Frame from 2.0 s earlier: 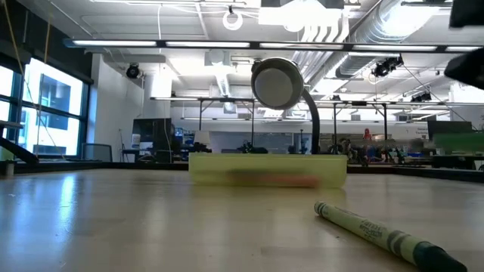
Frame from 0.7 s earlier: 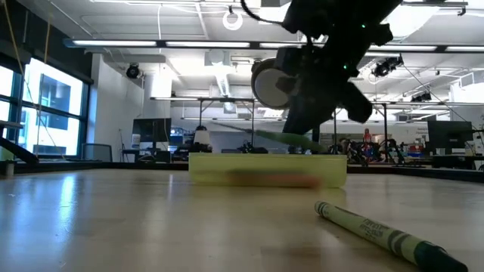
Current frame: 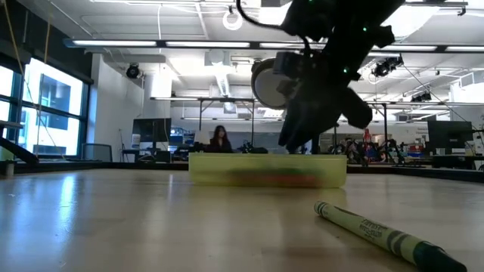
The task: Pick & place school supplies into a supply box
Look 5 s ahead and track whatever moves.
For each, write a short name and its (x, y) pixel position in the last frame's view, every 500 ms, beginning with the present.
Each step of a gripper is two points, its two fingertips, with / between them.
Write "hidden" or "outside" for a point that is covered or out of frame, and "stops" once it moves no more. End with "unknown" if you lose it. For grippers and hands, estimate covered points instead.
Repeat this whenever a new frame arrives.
green crayon: (386, 236) (386, 236) (386, 236) (386, 236) (386, 236) (386, 236) (386, 236) (378, 235) (365, 233) (339, 222) (282, 158)
robot's right gripper: (288, 150)/(282, 145) (343, 56)/(322, 62) outside outside outside (427, 211)/(388, 200) (382, 185)/(352, 176) (366, 224)/(337, 217) (382, 270)/(358, 268) outside (249, 100)/(248, 100)

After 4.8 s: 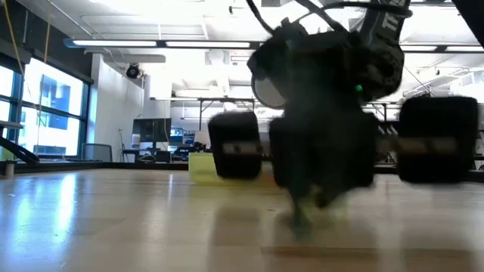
green scissors: hidden (268, 172) (268, 172) (274, 170) (278, 168) stops
green crayon: (312, 208) (238, 82) (249, 133) (244, 168) (238, 179) stops
robot's left gripper: outside outside outside outside outside outside outside (136, 48)/(144, 42) (172, 108)/(179, 100) (188, 138)/(189, 137) (187, 151)/(188, 150)
robot's right gripper: (311, 208)/(308, 208) (231, 80)/(230, 80) (244, 143)/(244, 143) (250, 153)/(248, 151) (262, 132)/(259, 130) (315, 47)/(313, 50) (353, 71)/(353, 73) (360, 119)/(360, 119) (363, 142)/(363, 142) (360, 155)/(360, 155) (358, 155)/(358, 155)

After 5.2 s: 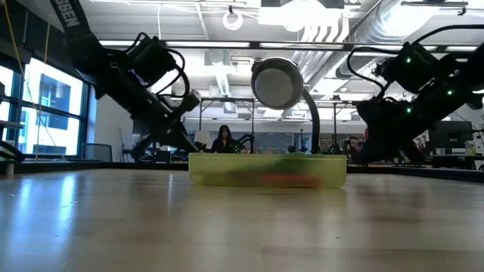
robot's left gripper: (198, 151)/(198, 151) (194, 157)/(195, 157) (197, 153)/(197, 153) (199, 137)/(200, 136) (190, 156)/(191, 155) (178, 168)/(178, 168) (185, 165)/(185, 165) (191, 159)/(191, 159) (173, 163)/(173, 163) (192, 160)/(193, 160) (193, 163)/(195, 162)
robot's right gripper: (355, 160)/(355, 161) (357, 168)/(357, 168) (352, 166)/(352, 166) (349, 158)/(349, 158) (342, 152)/(342, 152) (329, 157)/(329, 157) (334, 161)/(334, 161) (338, 162)/(338, 162) (341, 166)/(341, 166) (332, 174)/(332, 174) (331, 174)/(331, 174)

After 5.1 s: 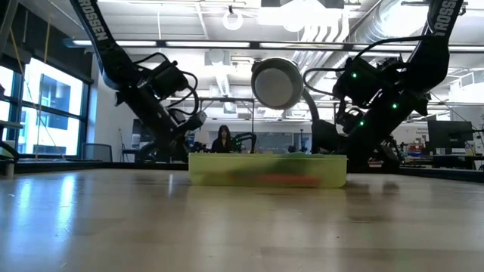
green scissors: (278, 168) (278, 168) (278, 168) (278, 168) (278, 168) (275, 168) (282, 168) (301, 168) (305, 168) stops
green crayon: (238, 179) (238, 179) (238, 179) (238, 179) (238, 179) (234, 179) (237, 180) (247, 182) (250, 183) stops
translucent yellow-green supply box: (268, 170) (268, 170) (268, 170) (268, 170) (267, 170) (265, 170) (270, 171) (288, 172) (292, 172) stops
orange marker: (284, 180) (284, 180) (284, 180) (284, 180) (283, 180) (281, 180) (288, 181) (310, 183) (314, 184) stops
robot's left gripper: (195, 165)/(197, 164) (208, 166)/(210, 165) (206, 168)/(206, 168) (210, 172)/(210, 172) (222, 174)/(222, 174) (226, 172)/(227, 172) (228, 163)/(229, 163) (235, 137)/(236, 136) (214, 151)/(214, 151) (222, 170)/(223, 170) (236, 173)/(237, 173)
robot's right gripper: (331, 174)/(331, 174) (323, 170)/(323, 170) (321, 168)/(321, 168) (320, 168)/(320, 168) (320, 166)/(320, 166) (315, 161)/(315, 161) (315, 154)/(315, 154) (310, 141)/(310, 141) (335, 146)/(335, 146) (347, 174)/(347, 174) (344, 174)/(344, 174)

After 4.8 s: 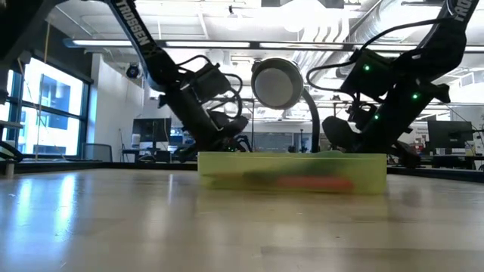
green scissors: (305, 168) (313, 168) (329, 170) (337, 172) (337, 172) (337, 172) (347, 173) (353, 174) stops
green crayon: (250, 183) (256, 183) (280, 188) (295, 190) (295, 190) (295, 190) (308, 193) (316, 195) stops
translucent yellow-green supply box: (292, 172) (299, 172) (312, 173) (318, 174) (318, 174) (318, 174) (329, 175) (336, 175) stops
orange marker: (314, 184) (322, 184) (347, 185) (361, 187) (361, 187) (361, 187) (379, 188) (390, 189) stops
round gooseneck lamp: (278, 85) (278, 85) (278, 85) (278, 85) (278, 85) (278, 85) (278, 85) (285, 84) (289, 84) stops
robot's left gripper: (235, 171)/(235, 171) (239, 174)/(239, 174) (251, 158)/(252, 158) (238, 163)/(238, 163) (242, 168)/(243, 168) (251, 174)/(251, 174) (263, 165)/(263, 165) (275, 152)/(275, 152) (244, 154)/(245, 154) (172, 163)/(173, 163) (141, 165)/(141, 165)
robot's right gripper: (346, 176)/(346, 176) (339, 172)/(339, 172) (324, 161)/(324, 161) (314, 139)/(314, 139) (315, 140)/(315, 140) (325, 140)/(325, 140) (332, 150)/(332, 150) (332, 150)/(332, 150) (327, 149)/(327, 149) (356, 177)/(356, 177) (353, 179)/(353, 179)

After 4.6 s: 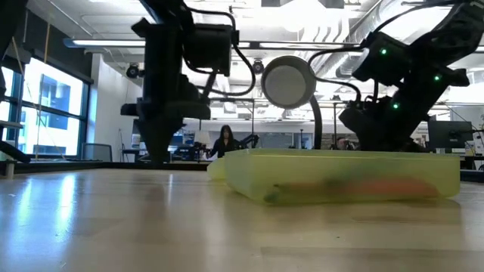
translucent yellow-green supply box: (336, 175) (336, 175) (336, 175) (336, 175) (336, 175) (335, 175) (337, 175) (337, 175) (337, 175) (368, 179) (380, 181)
robot's left gripper: (161, 165)/(161, 165) (133, 165)/(133, 165) (91, 173)/(92, 173) (157, 166)/(163, 163) (194, 179)/(195, 178) (212, 171)/(213, 171) (212, 169)/(214, 168) (208, 171)/(210, 170) (208, 178)/(211, 176) (230, 173)/(232, 171) (244, 162)/(246, 160)
robot's right gripper: (356, 178)/(356, 178) (354, 180)/(354, 180) (346, 177)/(346, 177) (341, 174)/(341, 174) (337, 170)/(337, 170) (329, 164)/(329, 164) (327, 161)/(327, 161) (348, 174)/(348, 174) (345, 182)/(345, 182) (331, 177)/(331, 177) (327, 153)/(327, 153)

